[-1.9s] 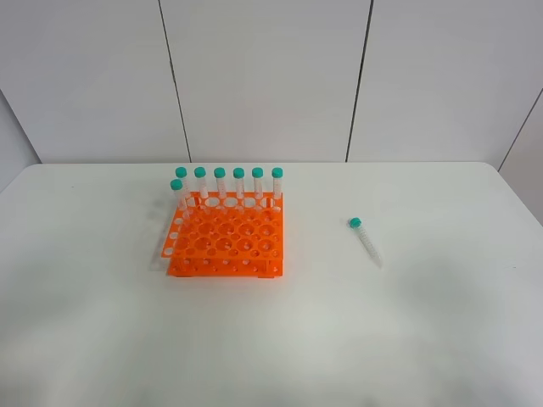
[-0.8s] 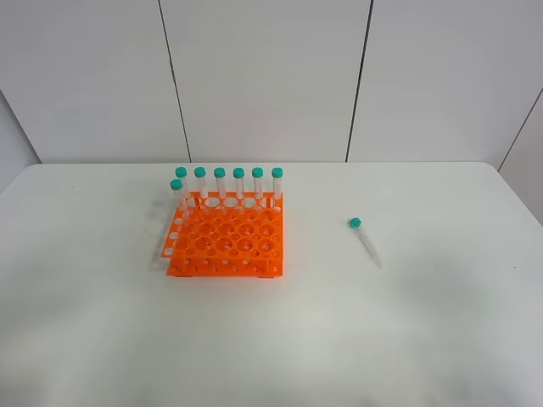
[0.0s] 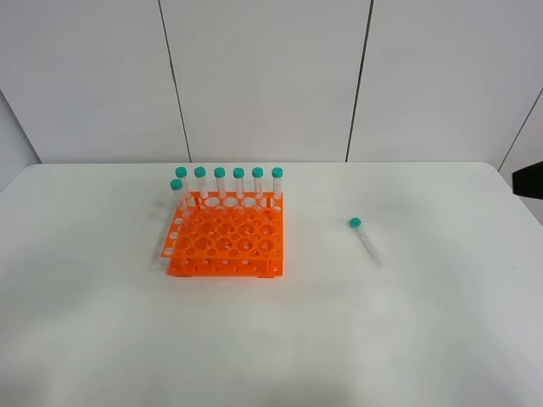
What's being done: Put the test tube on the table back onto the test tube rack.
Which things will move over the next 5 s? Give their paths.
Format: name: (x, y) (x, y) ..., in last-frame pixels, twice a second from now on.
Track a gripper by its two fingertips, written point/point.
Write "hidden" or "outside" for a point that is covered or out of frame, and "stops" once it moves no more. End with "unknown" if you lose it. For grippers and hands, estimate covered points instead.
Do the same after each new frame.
clear test tube with green cap: (366, 242) (366, 242) (366, 242) (366, 242) (366, 242) (366, 242) (366, 242) (366, 242) (359, 203) (341, 154) (266, 184)
right gripper: (513, 187)/(515, 176) (451, 208)/(450, 195) (389, 230)/(384, 214) (371, 246)/(359, 228) (371, 258)/(355, 240) (372, 262)/(354, 244) (373, 262)/(352, 246) (374, 262)/(350, 247) (363, 228)/(353, 214) (340, 189)/(353, 172) (281, 240)/(284, 209)

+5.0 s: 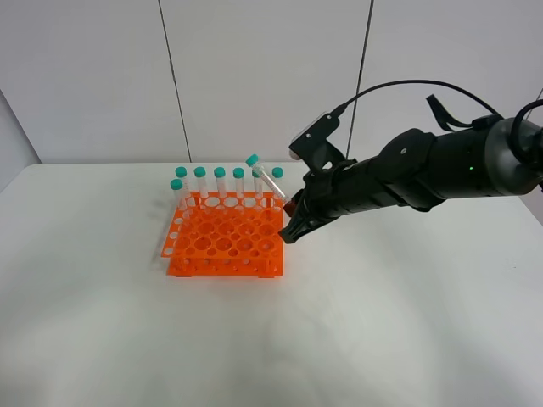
clear test tube with green cap: (271, 181) (208, 210) (177, 219) (136, 235) (96, 222) (68, 218) (63, 220) (71, 214) (78, 209) (96, 215) (96, 208)
right gripper: (285, 237)/(288, 207) (237, 281)/(233, 234) (215, 300)/(205, 242) (175, 330)/(167, 261) (131, 333)/(126, 255) (105, 339)/(96, 256) (104, 343)/(91, 259) (112, 337)/(96, 254) (120, 331)/(101, 248) (147, 327)/(121, 252) (148, 320)/(120, 246)

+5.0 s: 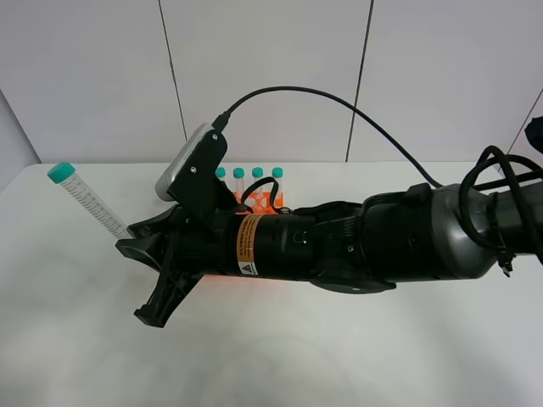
clear test tube with green cap: (96, 208) (96, 208) (96, 208) (96, 208) (95, 208) (96, 207) (97, 205) (98, 203) (95, 203) (101, 203) (105, 200)
left gripper: outside outside (36, 253)/(0, 229) (54, 244)/(0, 219) (96, 224)/(25, 197) (100, 206)/(37, 184) (97, 190)/(46, 173) (93, 173)/(56, 163) (97, 164)/(75, 156) (102, 163)/(80, 155) (103, 163)/(81, 155)
right gripper: (148, 320)/(120, 246) (148, 320)/(120, 246) (149, 320)/(120, 246) (149, 321)/(120, 246) (150, 321)/(120, 246) (149, 320)/(119, 245) (149, 319)/(119, 244) (148, 318)/(118, 243) (147, 326)/(106, 249) (159, 329)/(119, 254) (187, 300)/(157, 236)

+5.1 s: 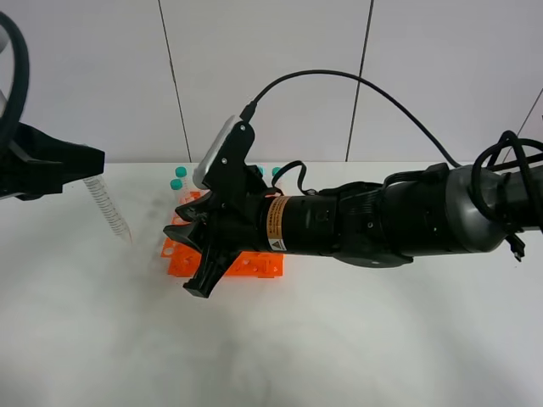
right gripper: (195, 291)/(167, 231) (243, 251)/(229, 205) (306, 209)/(301, 186) (382, 192)/(368, 179) (411, 184)/(393, 170) (423, 180)/(411, 159) (438, 177)/(430, 154) (456, 153)/(453, 127) (480, 125)/(483, 93) outside outside

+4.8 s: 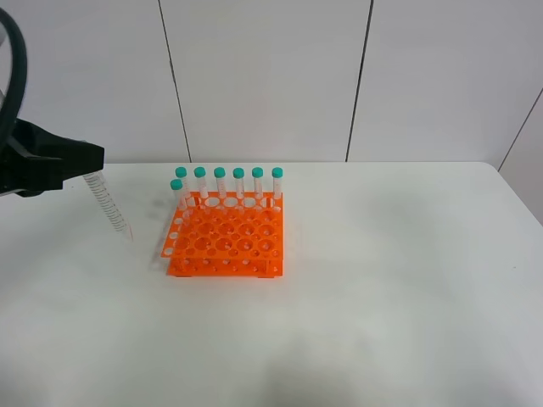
clear test tube with green cap: (106, 196) (106, 199) (105, 202) (105, 199) (105, 197) (108, 192) (121, 179) (134, 166) (151, 156) (171, 158) (189, 165)
left gripper: (103, 159)/(81, 151) (103, 162)/(81, 154) (103, 165)/(81, 158) (102, 162)/(81, 155) (102, 159)/(81, 152) (105, 156)/(85, 148) (121, 151)/(106, 141) (136, 147)/(127, 133) (157, 139)/(149, 126) (182, 136)/(169, 127) (202, 144)/(187, 136)

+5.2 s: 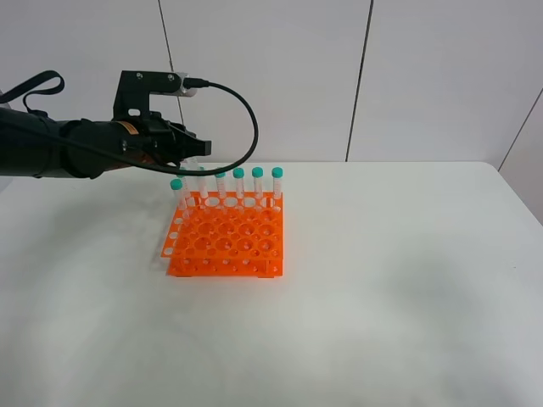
clear test tube with green cap: (195, 169) (194, 180) (196, 190) (199, 197) (201, 202) (202, 204) (201, 205) (201, 207) (200, 208) (203, 210) (206, 213)
left gripper: (210, 148)/(194, 140) (210, 160)/(194, 152) (211, 170)/(195, 163) (213, 178)/(199, 171) (216, 184)/(201, 176) (218, 186)/(203, 178) (217, 187)/(202, 179) (217, 189)/(201, 181) (216, 190)/(200, 182) (218, 192)/(203, 183) (221, 194)/(206, 185)

